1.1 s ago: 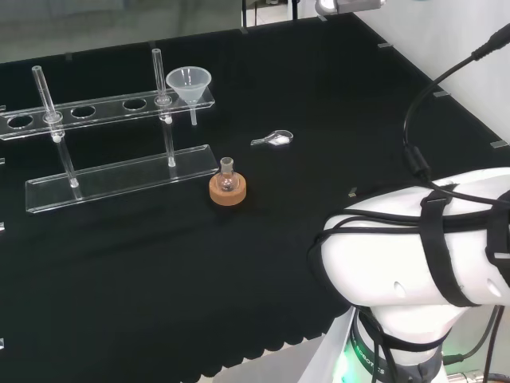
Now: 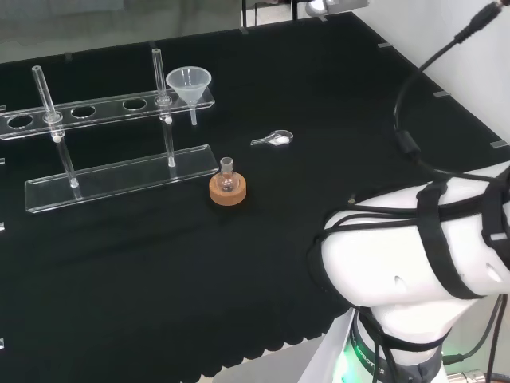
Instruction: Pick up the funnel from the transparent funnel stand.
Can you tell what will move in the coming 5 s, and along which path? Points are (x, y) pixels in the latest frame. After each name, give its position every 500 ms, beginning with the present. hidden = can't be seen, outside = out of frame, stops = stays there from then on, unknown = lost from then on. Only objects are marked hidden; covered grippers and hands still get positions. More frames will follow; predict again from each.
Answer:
robot's hand: outside outside outside (199, 0) (189, 8) (180, 37) (171, 55) (169, 65) (169, 71) (170, 76) (174, 77)

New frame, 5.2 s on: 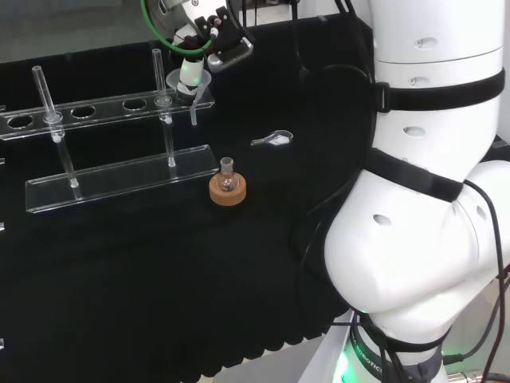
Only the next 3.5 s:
translucent plastic funnel: (190, 87) (190, 87) (190, 87) (190, 87) (190, 87) (190, 81) (193, 61) (197, 48)
robot's hand: (174, 78) (174, 81) (181, 83) (174, 85) (177, 89) (191, 85) (192, 62) (201, 50)

